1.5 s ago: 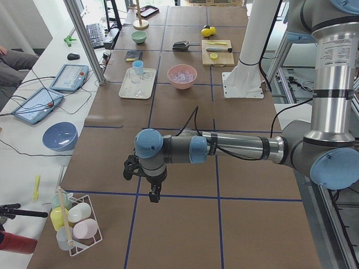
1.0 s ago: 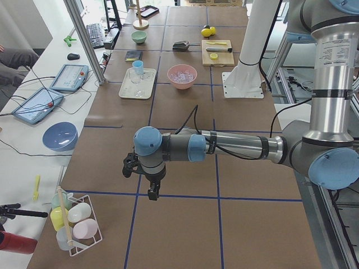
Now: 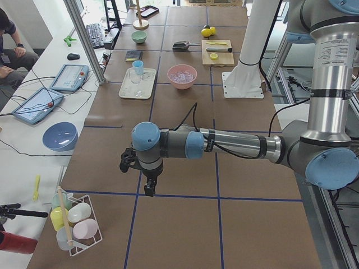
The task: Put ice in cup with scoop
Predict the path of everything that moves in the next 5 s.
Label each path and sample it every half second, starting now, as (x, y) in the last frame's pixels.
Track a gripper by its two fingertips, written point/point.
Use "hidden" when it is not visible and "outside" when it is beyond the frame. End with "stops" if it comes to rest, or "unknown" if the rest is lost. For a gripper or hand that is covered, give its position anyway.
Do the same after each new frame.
robot's left gripper: (152, 193)/(158, 172) (140, 182)/(149, 163) (126, 164)/(140, 150) (127, 138)/(140, 126) (142, 112)/(157, 106) (158, 103)/(172, 102) (167, 95)/(180, 95) (171, 93)/(184, 94) stops
robot's right gripper: (175, 7)/(175, 3) (175, 7)/(175, 3) (175, 7)/(174, 2) (174, 7)/(174, 2) (174, 11)/(173, 6) (174, 17)/(173, 13) (174, 21)/(173, 16) (177, 27)/(177, 22) (185, 35)/(186, 30) (192, 43)/(193, 38) (197, 49)/(198, 44)

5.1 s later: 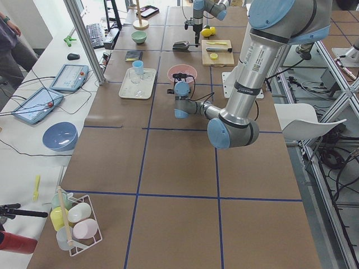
metal scoop: (183, 45) (183, 45) (183, 45) (181, 43) (180, 42) (179, 42) (179, 44) (180, 47) (181, 50) (183, 54) (185, 57)
robot's right gripper: (198, 49)/(198, 45) (199, 50)/(200, 47) (199, 50)/(200, 48) (197, 48)/(197, 46) (197, 44)/(197, 43) (196, 44)/(195, 43) (194, 44)/(193, 42) (194, 43)/(192, 42) (195, 43)/(193, 42) (198, 44)/(195, 43) (199, 45)/(197, 43)

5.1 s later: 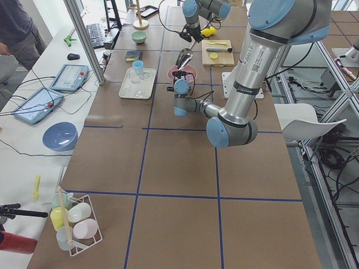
metal scoop: (185, 57) (186, 60) (187, 61) (189, 61) (189, 63) (188, 65) (187, 68) (185, 68) (184, 66) (180, 60) (172, 52)
robot's right gripper: (200, 44)/(197, 43) (201, 46)/(198, 45) (202, 44)/(199, 43) (203, 44)/(200, 43) (202, 48)/(199, 46) (199, 55)/(197, 53) (197, 59)/(195, 58) (196, 61)/(194, 60) (197, 59)/(194, 58) (193, 56)/(191, 54) (189, 49)/(187, 48)

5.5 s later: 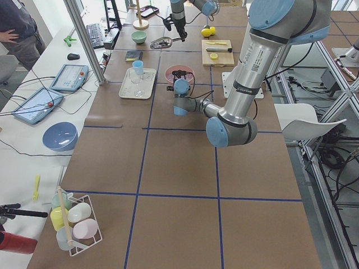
metal scoop: (164, 43) (156, 40) (152, 43) (148, 47) (148, 46) (149, 45) (147, 43) (146, 41) stops
robot's right gripper: (184, 43)/(183, 42) (178, 42)/(177, 40) (171, 42)/(170, 40) (168, 43)/(167, 41) (168, 40)/(166, 38) (167, 35)/(165, 34) (165, 30)/(163, 29) (163, 27)/(161, 26) stops

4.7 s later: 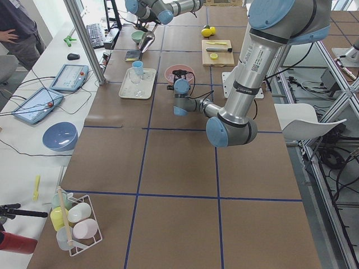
metal scoop: (147, 41) (146, 39) (146, 37) (155, 28) (165, 21) (170, 28) (176, 36) (182, 43) (182, 44) stops
robot's right gripper: (163, 25)/(161, 24) (163, 25)/(161, 24) (163, 25)/(161, 24) (171, 25)/(170, 23) (186, 22)/(185, 20) (191, 31)/(191, 29) (197, 43)/(196, 42) (199, 47)/(199, 46) (200, 49)/(200, 47) (197, 50)/(196, 44) (183, 41)/(183, 34)

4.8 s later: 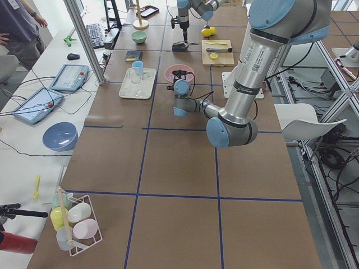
robot's left gripper: (171, 88)/(183, 88) (168, 90)/(181, 90) (157, 101)/(170, 100) (136, 121)/(151, 120) (117, 151)/(134, 143) (120, 178)/(132, 161) (137, 192)/(145, 172) (143, 194)/(149, 173) (139, 193)/(147, 173) stops
robot's right gripper: (187, 45)/(187, 38) (178, 28)/(177, 22) (183, 11)/(180, 6) (189, 6)/(187, 1) stops

